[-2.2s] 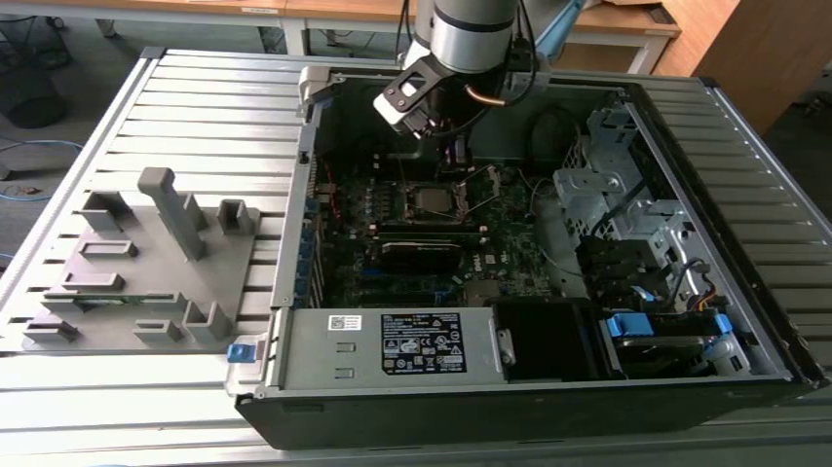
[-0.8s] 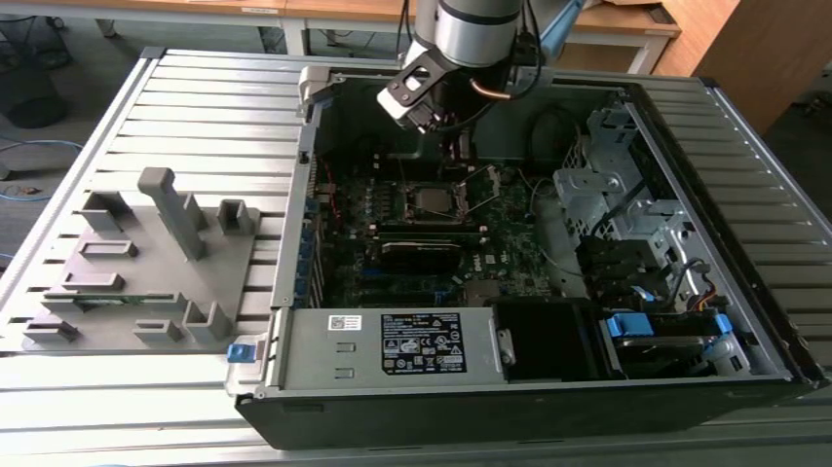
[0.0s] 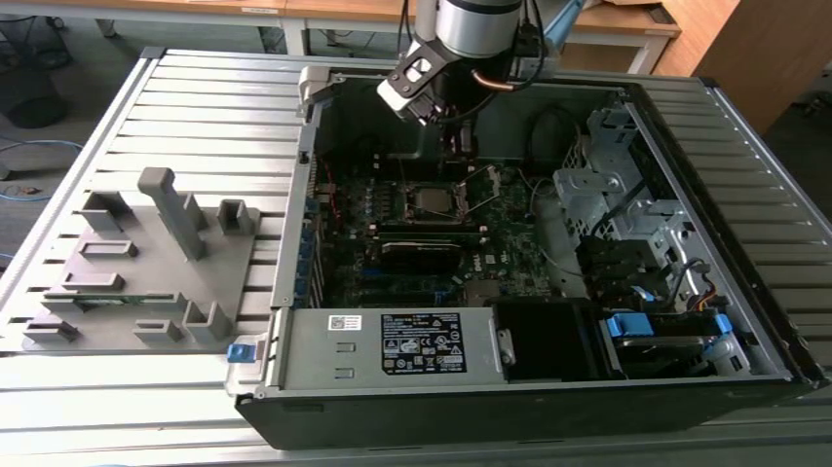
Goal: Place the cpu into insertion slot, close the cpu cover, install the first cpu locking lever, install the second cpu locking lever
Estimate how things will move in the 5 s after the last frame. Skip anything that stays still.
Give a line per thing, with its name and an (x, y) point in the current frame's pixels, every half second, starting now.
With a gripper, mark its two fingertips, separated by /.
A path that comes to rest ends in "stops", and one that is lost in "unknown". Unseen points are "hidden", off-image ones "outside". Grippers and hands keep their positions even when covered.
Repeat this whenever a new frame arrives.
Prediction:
gripper: (448, 173)/(448, 173) (449, 173)/(449, 173) (454, 173)/(454, 173) (454, 173)/(454, 173) (454, 173)/(454, 173) (455, 173)/(455, 173) (460, 173)/(460, 173) (466, 173)/(466, 173) stops

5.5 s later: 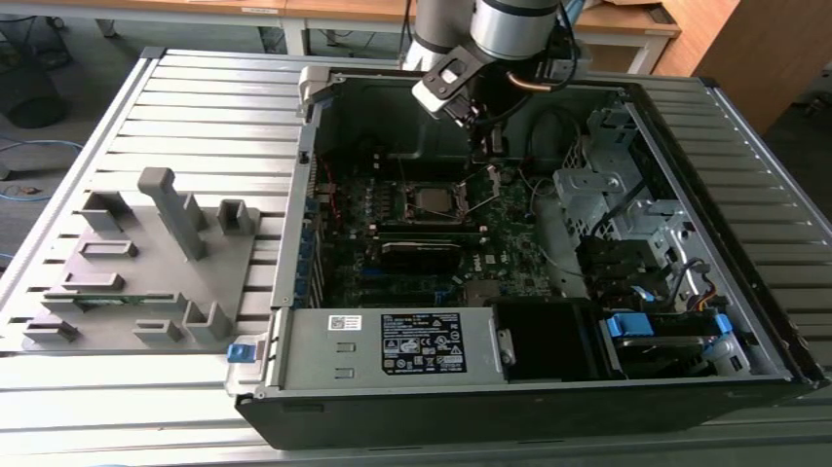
gripper: (474, 173)/(474, 173) (479, 173)/(479, 173) (486, 174)/(486, 173) (493, 174)/(493, 173) (499, 174)/(499, 173) (506, 174)/(506, 173) (511, 175)/(511, 175) (511, 179)/(511, 179) (511, 183)/(511, 183) stops

